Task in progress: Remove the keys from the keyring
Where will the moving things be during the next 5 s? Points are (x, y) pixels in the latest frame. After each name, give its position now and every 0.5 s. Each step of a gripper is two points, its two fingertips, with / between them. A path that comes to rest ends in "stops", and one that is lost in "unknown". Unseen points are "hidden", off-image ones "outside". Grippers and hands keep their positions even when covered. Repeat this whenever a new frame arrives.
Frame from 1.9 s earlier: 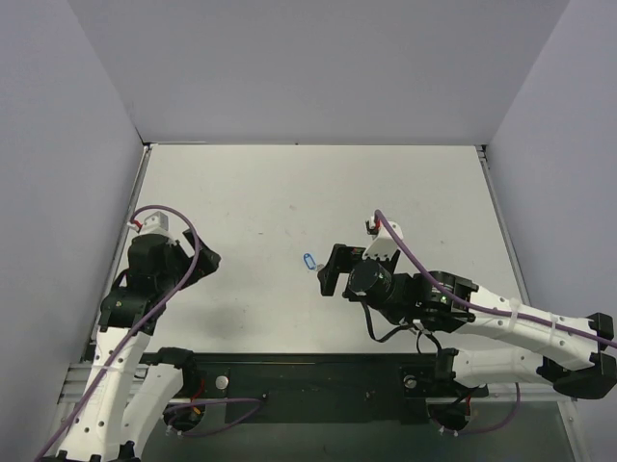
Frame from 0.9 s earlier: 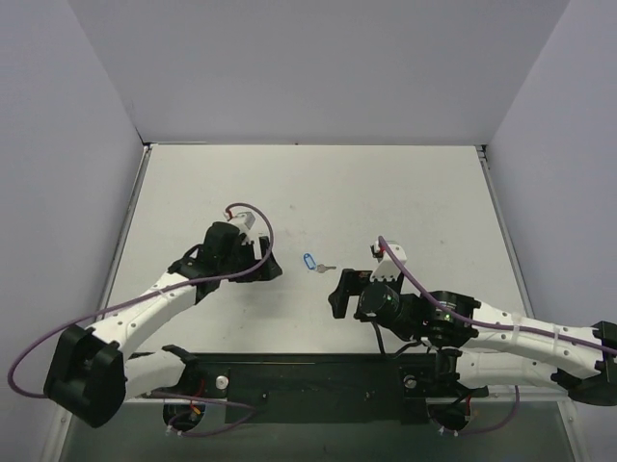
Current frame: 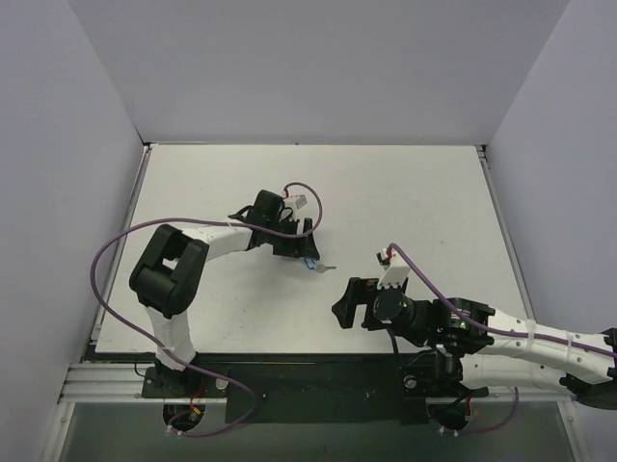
keyring with blue tag and silver key: (316, 265) (316, 265) (317, 266) (319, 262) (320, 257) (310, 254) (302, 258) (297, 255) (286, 255) (279, 254) (278, 258)
robot's left gripper: (299, 256)/(318, 257) (307, 261)/(323, 264) (309, 263)/(320, 264) (315, 265)/(316, 265) (317, 260)/(317, 260) (316, 249)/(316, 249) (298, 257)/(298, 257) (293, 253)/(293, 253) (286, 253)/(286, 253) (278, 256)/(278, 256) (277, 260)/(277, 260)
robot's right gripper: (334, 308)/(368, 305) (334, 310)/(368, 307) (332, 312)/(366, 308) (328, 314)/(362, 310) (323, 312)/(356, 308) (317, 296)/(341, 294) (319, 285)/(332, 279) (317, 279)/(326, 266) (311, 277)/(318, 259) (301, 282)/(305, 262) (302, 279)/(302, 263)

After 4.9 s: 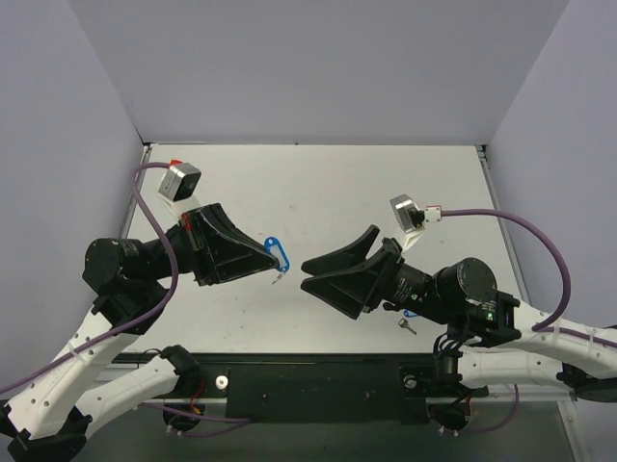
keyring with blue tag and silver key: (278, 258) (279, 261) (282, 265) (286, 264) (288, 263) (288, 262) (287, 262) (288, 262) (293, 271) (311, 291) (309, 319)
robot's left gripper: (277, 259)/(277, 259) (277, 263)/(277, 263) (281, 265)/(281, 265) (285, 262)/(285, 262) (286, 259)/(286, 259) (286, 258)/(286, 258) (287, 258)/(287, 258) (286, 257)/(286, 257) (290, 258)/(290, 258) (276, 265)/(276, 275) (271, 291)/(275, 305)
robot's right gripper: (303, 280)/(303, 263) (295, 276)/(295, 259) (287, 280)/(286, 264) (287, 277)/(286, 270) (293, 278)/(291, 269) (295, 278)/(293, 270) (294, 275)/(293, 269) (293, 275)/(292, 269) (292, 274)/(292, 271) (310, 284)/(311, 282) (306, 322)/(308, 320)

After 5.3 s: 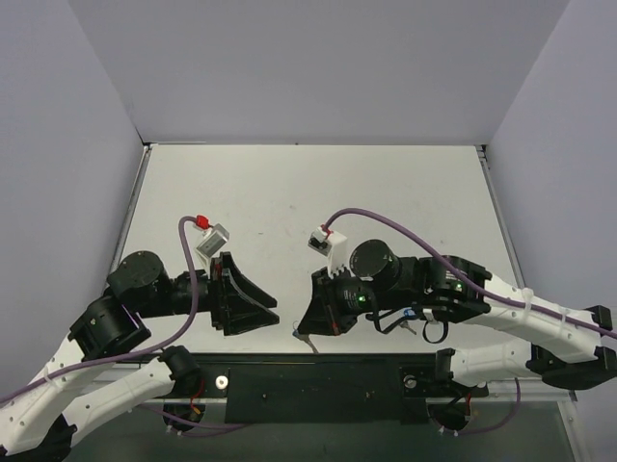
keyring with blue tag and silver key: (303, 336) (295, 345) (293, 345) (294, 344) (292, 342) (290, 336) (287, 314) (285, 304) stops
robot's left gripper: (276, 302)/(279, 317) (280, 314)/(280, 331) (285, 320)/(283, 334) (287, 322)/(284, 333) (286, 327)/(285, 329) (284, 320)/(284, 320) (280, 297)/(280, 297) (278, 289)/(278, 289) (277, 288)/(277, 288) stops
robot's right gripper: (299, 328)/(302, 326) (292, 336)/(294, 333) (289, 335)/(291, 333) (288, 332)/(290, 330) (287, 332)/(289, 329) (281, 326)/(288, 320) (281, 305)/(288, 301) (280, 288)/(284, 285) (275, 286)/(279, 283) stops

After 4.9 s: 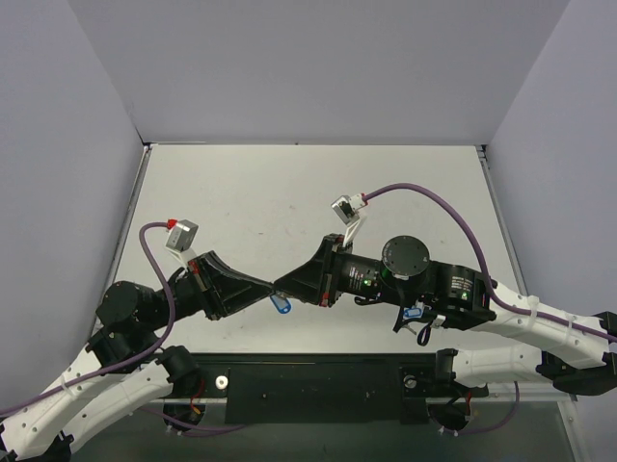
keyring with blue tag and silver key: (282, 300) (284, 300) (285, 316) (285, 320) (284, 320) (275, 303) (265, 287) (259, 283) (255, 281) (258, 281) (269, 296)
robot's left gripper: (273, 286)/(273, 286) (264, 281)/(263, 292) (267, 291)/(268, 301) (273, 299)/(272, 304) (275, 307)/(275, 307) (269, 290)/(269, 290) (259, 275)/(259, 275) (253, 271)/(253, 271) (247, 269)/(247, 269) (243, 271)/(249, 269) (243, 278)/(248, 289)
robot's right gripper: (275, 283)/(277, 282) (277, 286)/(279, 285) (278, 303)/(279, 301) (277, 309)/(279, 307) (275, 309)/(276, 308) (268, 293)/(270, 291) (259, 275)/(262, 275) (255, 272)/(257, 272) (250, 270)/(253, 270) (256, 268)/(258, 268) (273, 284)/(275, 283)

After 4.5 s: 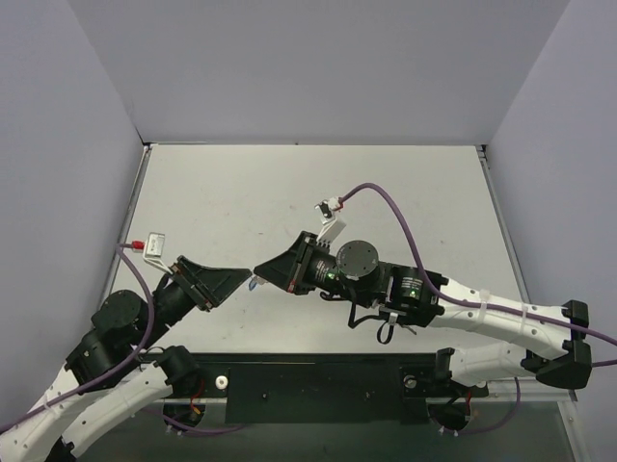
keyring with blue tag and silver key: (258, 281) (270, 296) (282, 312) (283, 323) (283, 325) (284, 323) (283, 322) (286, 316) (279, 297) (273, 286) (271, 283)
robot's left gripper: (243, 272)/(249, 269) (244, 279)/(249, 290) (259, 300)/(259, 314) (272, 300)/(273, 310) (276, 302)/(277, 310) (275, 307)/(276, 313) (278, 310)/(278, 314) (282, 310)/(282, 310) (276, 284)/(276, 284) (267, 275)/(267, 275) (266, 273)/(266, 273)
robot's right gripper: (256, 268)/(258, 268) (273, 284)/(275, 284) (277, 300)/(278, 299) (276, 311)/(277, 310) (278, 313)/(280, 312) (279, 310)/(280, 309) (277, 310)/(279, 308) (278, 307)/(280, 305) (273, 280)/(275, 280) (269, 274)/(271, 273) (268, 272)/(270, 272)

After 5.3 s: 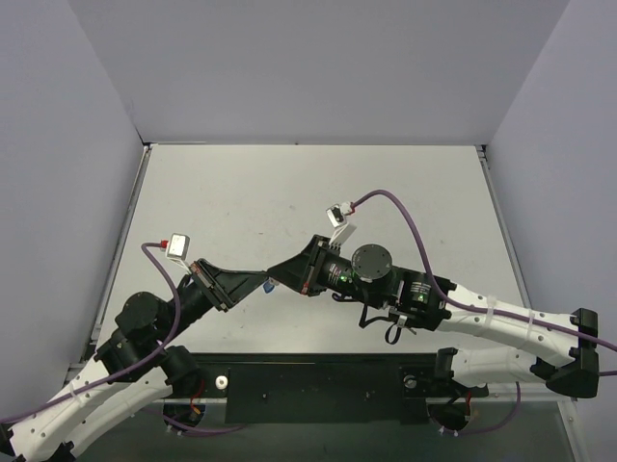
keyring with blue tag and silver key: (271, 283) (267, 282) (264, 281) (264, 281) (264, 281) (263, 280) (267, 282) (285, 290) (306, 302) (305, 307) (302, 311)
robot's left gripper: (266, 272)/(266, 272) (263, 272)/(263, 272) (259, 270)/(259, 270) (258, 271)/(258, 271) (256, 270)/(256, 270) (255, 270)/(255, 270) (255, 273)/(259, 272) (257, 275)/(263, 282) (286, 290)/(286, 300) (293, 293)/(293, 304) (297, 295)/(297, 306)
robot's right gripper: (268, 272)/(270, 272) (264, 275)/(268, 275) (265, 273)/(268, 274) (265, 272)/(267, 273) (263, 271)/(265, 271) (262, 270)/(264, 271) (264, 272)/(266, 272) (293, 282)/(294, 282) (310, 293)/(311, 292) (308, 298)/(308, 297) (306, 300)/(307, 299)

